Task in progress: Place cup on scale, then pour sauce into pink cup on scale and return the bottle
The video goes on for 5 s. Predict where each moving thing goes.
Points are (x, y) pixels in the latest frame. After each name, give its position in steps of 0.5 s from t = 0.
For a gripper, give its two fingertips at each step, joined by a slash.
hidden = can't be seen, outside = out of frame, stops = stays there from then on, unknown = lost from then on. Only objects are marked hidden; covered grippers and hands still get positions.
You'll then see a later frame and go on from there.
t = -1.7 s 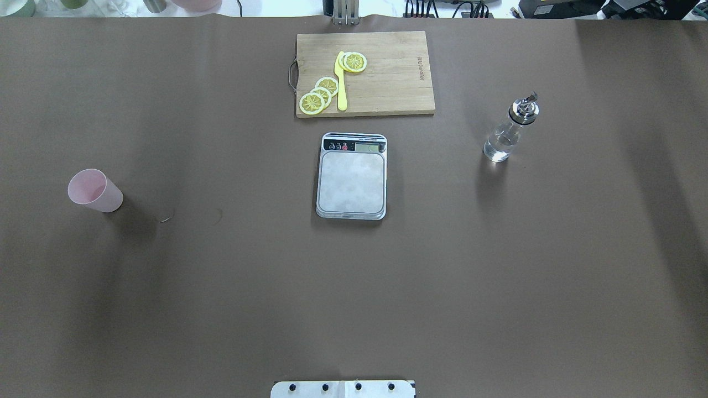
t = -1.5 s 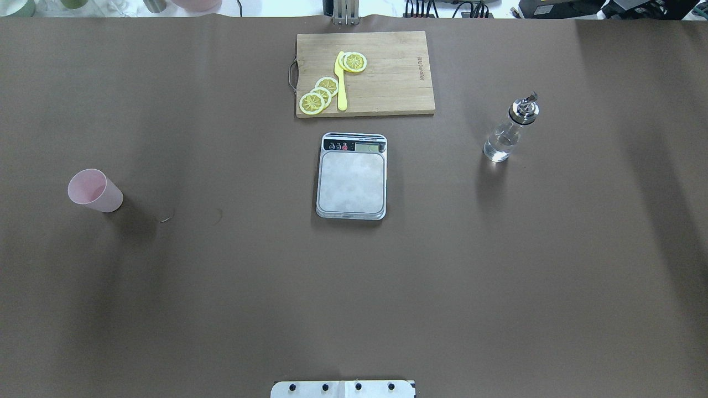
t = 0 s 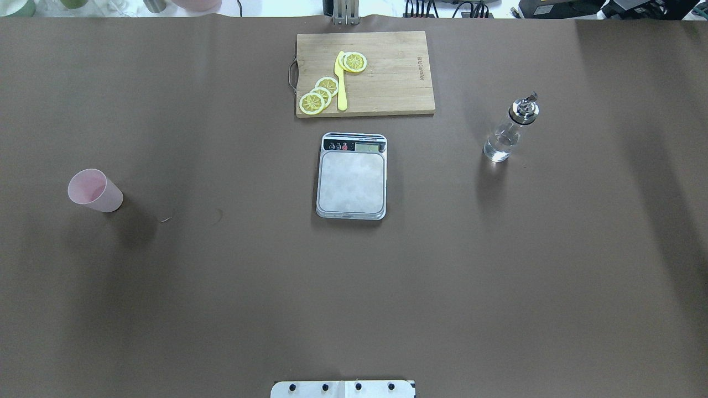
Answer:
pink plastic cup: (95, 191) (95, 191) (95, 191) (95, 191) (95, 191) (96, 190) (113, 163) (159, 132) (270, 143) (334, 158) (353, 169)
robot's left gripper: outside outside (20, 144)/(65, 142) (49, 173)/(90, 171) (56, 185)/(94, 184) (68, 191)/(89, 190) (88, 178)/(89, 178) (150, 133)/(151, 133) (261, 154)/(262, 153) (321, 159)/(322, 159) (337, 177)/(338, 176)

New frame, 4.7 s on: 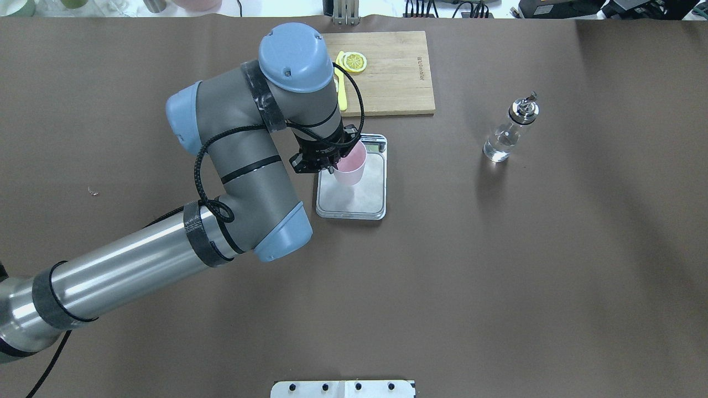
robot's left gripper: (331, 166)/(332, 166) (340, 179)/(341, 178) (330, 179)/(351, 168) (289, 167)/(331, 145) (256, 158)/(300, 137) (244, 152)/(288, 133) (220, 143)/(266, 125) (212, 135)/(258, 119) stops
robot's right gripper: outside outside outside (690, 71)/outside (604, 131)/(645, 115) (554, 163)/(591, 150) (526, 158)/(560, 145) (506, 147)/(539, 134) (497, 140)/(530, 127) (490, 135)/(523, 122) (488, 130)/(519, 119)

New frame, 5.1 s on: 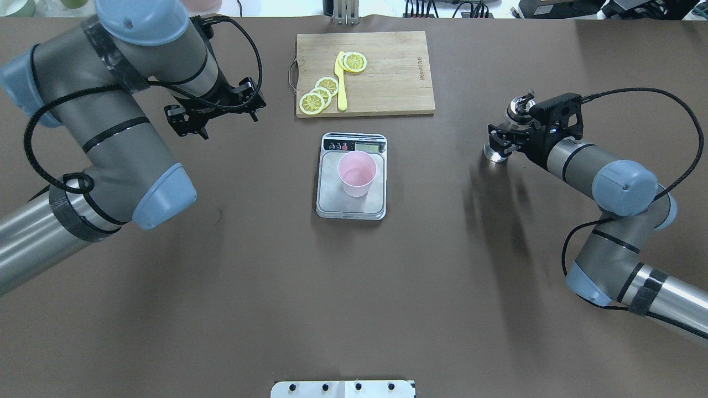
clear glass bottle with metal spout: (509, 129) (504, 119) (490, 73) (467, 66) (446, 114) (453, 123) (456, 121) (445, 120) (441, 116) (436, 114) (429, 118)
robot's left gripper: (209, 134)/(254, 118) (200, 123)/(246, 108) (123, 82)/(173, 77) (42, 55)/(95, 62) (25, 62)/(76, 70) stops
robot's right gripper: (487, 129)/(518, 118) (488, 111)/(513, 100) (471, 75)/(499, 58) (449, 72)/(475, 48) (427, 121)/(447, 97) (442, 128)/(453, 106) (447, 126)/(453, 106) (436, 123)/(439, 103) (430, 118)/(431, 99) (426, 116)/(431, 97) (415, 120)/(431, 99)

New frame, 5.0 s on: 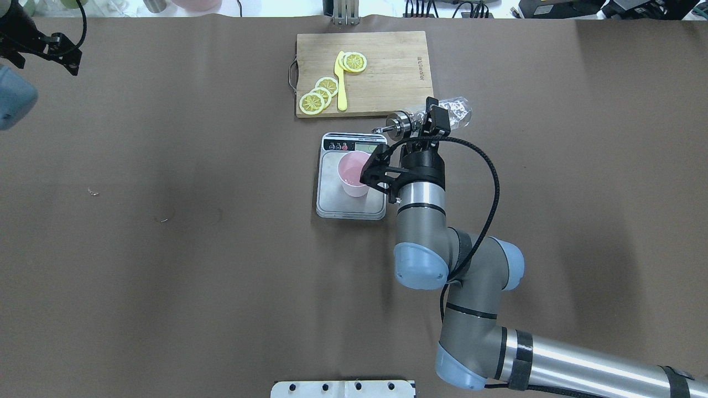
clear glass bottle with metal spout: (429, 118) (445, 112) (524, 109) (572, 127) (575, 139) (576, 149) (574, 152) stops
robot's left gripper: (24, 64)/(74, 71) (26, 61)/(76, 68) (29, 56)/(79, 63) (30, 53)/(80, 61) (29, 54)/(80, 62) (29, 56)/(79, 64) (29, 56)/(79, 64) (28, 57)/(78, 65) (27, 57)/(78, 64) (27, 57)/(77, 64) (12, 57)/(63, 65)
robot's right gripper: (416, 120)/(431, 100) (436, 109)/(462, 88) (512, 110)/(543, 96) (553, 124)/(582, 120) (557, 137)/(585, 135) (558, 142)/(586, 140) (554, 144)/(582, 141) (550, 145)/(590, 141) (580, 164)/(621, 160) (634, 121)/(676, 124) outside

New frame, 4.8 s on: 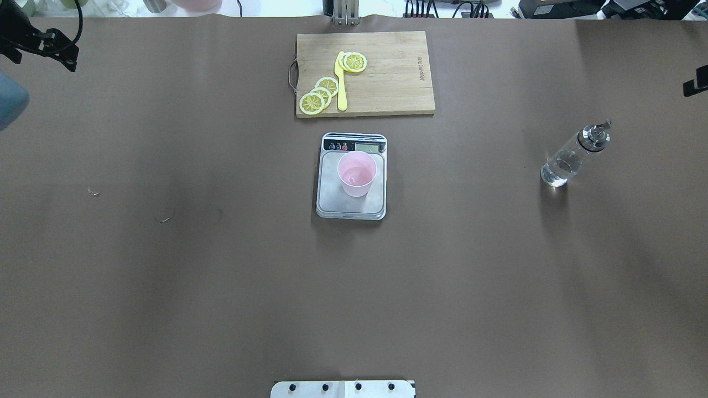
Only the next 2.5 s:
robot's left gripper: (22, 59)/(73, 67) outside/(33, 66) outside outside outside outside
robot's right gripper: (683, 93)/outside outside outside outside outside outside

